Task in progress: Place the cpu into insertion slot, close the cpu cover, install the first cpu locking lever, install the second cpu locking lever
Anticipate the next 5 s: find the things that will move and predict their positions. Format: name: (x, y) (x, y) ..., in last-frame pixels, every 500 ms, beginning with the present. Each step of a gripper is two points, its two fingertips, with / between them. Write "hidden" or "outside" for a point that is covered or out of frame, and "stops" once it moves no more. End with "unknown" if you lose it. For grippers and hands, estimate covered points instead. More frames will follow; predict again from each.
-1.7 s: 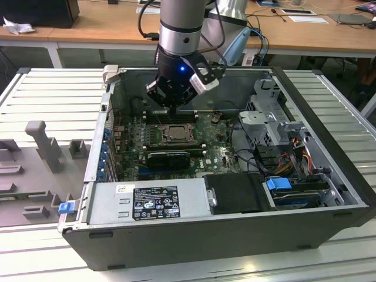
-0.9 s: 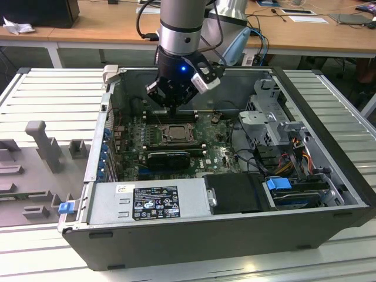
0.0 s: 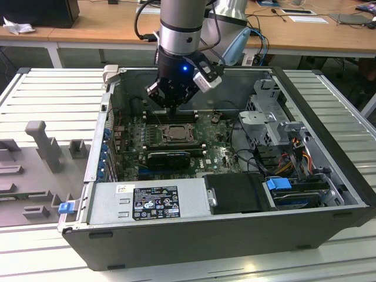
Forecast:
gripper: (171, 118)/(171, 118) (171, 118)/(171, 118) (171, 118)/(171, 119) (167, 119)/(167, 119) (167, 119)/(167, 119) (167, 119)/(167, 119) (164, 120)/(163, 120) (163, 120)/(163, 120) (163, 120)/(163, 120) (159, 120)/(158, 120) (157, 120)/(157, 120)

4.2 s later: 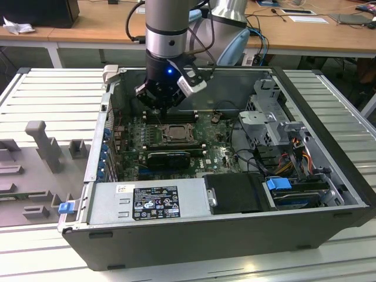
gripper: (162, 120)/(162, 120) (158, 120)/(157, 120) (157, 120)/(157, 120) (155, 120)/(155, 120) (153, 120)/(153, 120) (151, 120)/(151, 120) (147, 120)/(147, 120) (147, 116)/(147, 116) (147, 113)/(147, 113) (148, 112)/(148, 112) (151, 112)/(151, 112)

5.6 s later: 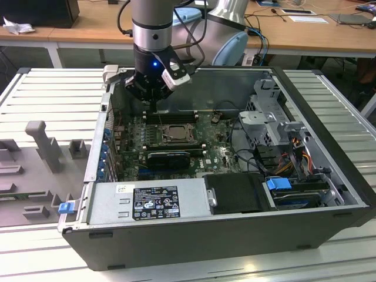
metal cpu locking lever: (160, 116) (161, 116) (162, 116) (168, 117) (175, 120) stops
gripper: (154, 112)/(154, 112) (157, 112)/(156, 112) (159, 112)/(159, 112) (161, 112)/(161, 112) (163, 112)/(163, 112) (164, 112)/(164, 112) (166, 112)/(166, 112) (168, 114)/(168, 114) (168, 114)/(168, 114) (169, 114)/(169, 114) (173, 116)/(173, 116)

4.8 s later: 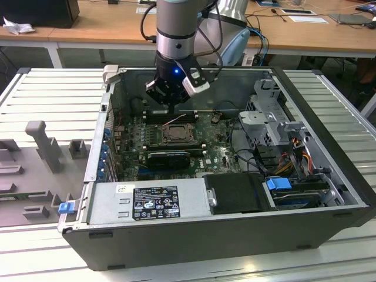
gripper: (172, 115)/(172, 115) (175, 117)/(175, 117) (176, 117)/(176, 117) (177, 117)/(177, 117) (178, 117)/(177, 117) stops

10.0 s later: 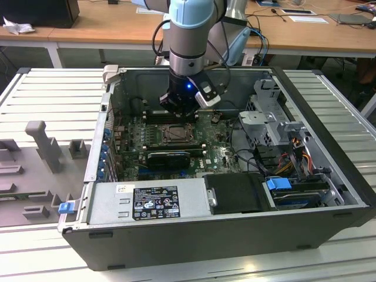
gripper: (182, 123)/(182, 123) (182, 124)/(182, 124) (182, 124)/(182, 124) (183, 121)/(182, 121) (183, 121)/(182, 121) (183, 122)/(182, 122) (183, 122)/(183, 122) (183, 120)/(183, 120) (183, 120)/(183, 120) (184, 126)/(184, 126) (185, 131)/(184, 131)

